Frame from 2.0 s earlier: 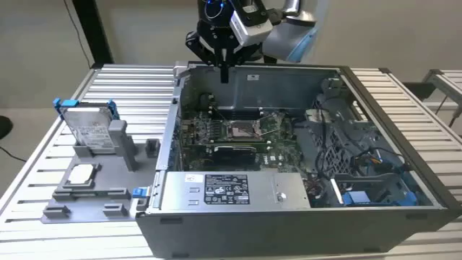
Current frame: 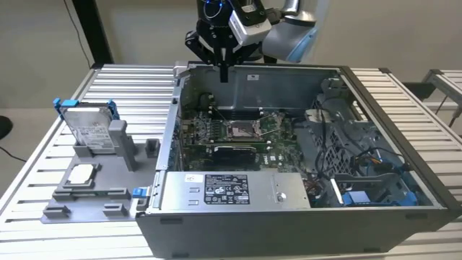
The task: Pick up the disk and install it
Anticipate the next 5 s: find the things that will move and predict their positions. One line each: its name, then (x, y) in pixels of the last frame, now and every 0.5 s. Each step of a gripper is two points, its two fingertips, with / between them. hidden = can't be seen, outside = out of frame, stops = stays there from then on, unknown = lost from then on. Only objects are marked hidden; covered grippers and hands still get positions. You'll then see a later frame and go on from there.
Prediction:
gripper: (225, 79)/(225, 79) (222, 78)/(222, 78) (215, 78)/(215, 78) (210, 78)/(210, 78) (202, 78)/(202, 78) (194, 78)/(194, 78) (189, 78)/(189, 78) (185, 78)/(185, 78) (180, 78)/(180, 78) (174, 78)/(174, 78) (168, 78)/(168, 78)

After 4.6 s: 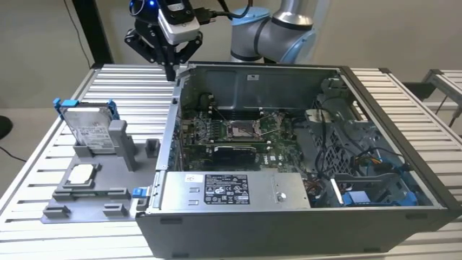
gripper: (173, 78)/(173, 78) (167, 78)/(167, 78) (161, 78)/(161, 78) (153, 78)/(153, 78) (147, 78)/(147, 78) (142, 78)/(142, 78) (137, 77)/(137, 77) (130, 77)/(130, 77) (120, 77)/(120, 77) (109, 77)/(109, 77) (97, 78)/(97, 78)

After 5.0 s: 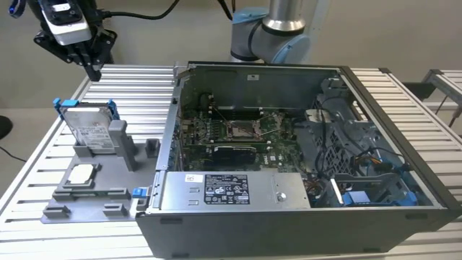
gripper: (97, 78)/(97, 78) (84, 78)/(84, 78) (72, 79)/(72, 79) (64, 82)/(64, 82) (62, 83)/(62, 83) (60, 84)/(60, 84) stops

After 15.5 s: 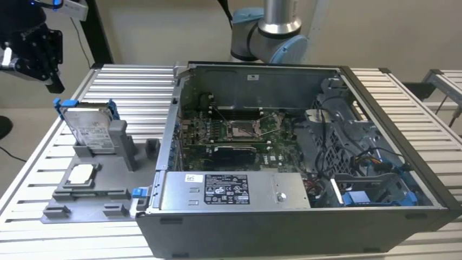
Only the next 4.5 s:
gripper: (57, 90)/(57, 90) (57, 90)/(57, 90) (57, 90)/(57, 90) (57, 91)/(57, 91) (57, 91)/(57, 91) (62, 72)/(45, 100) (62, 72)/(45, 100) (62, 72)/(45, 100) (63, 73)/(46, 101) (65, 76)/(47, 104)

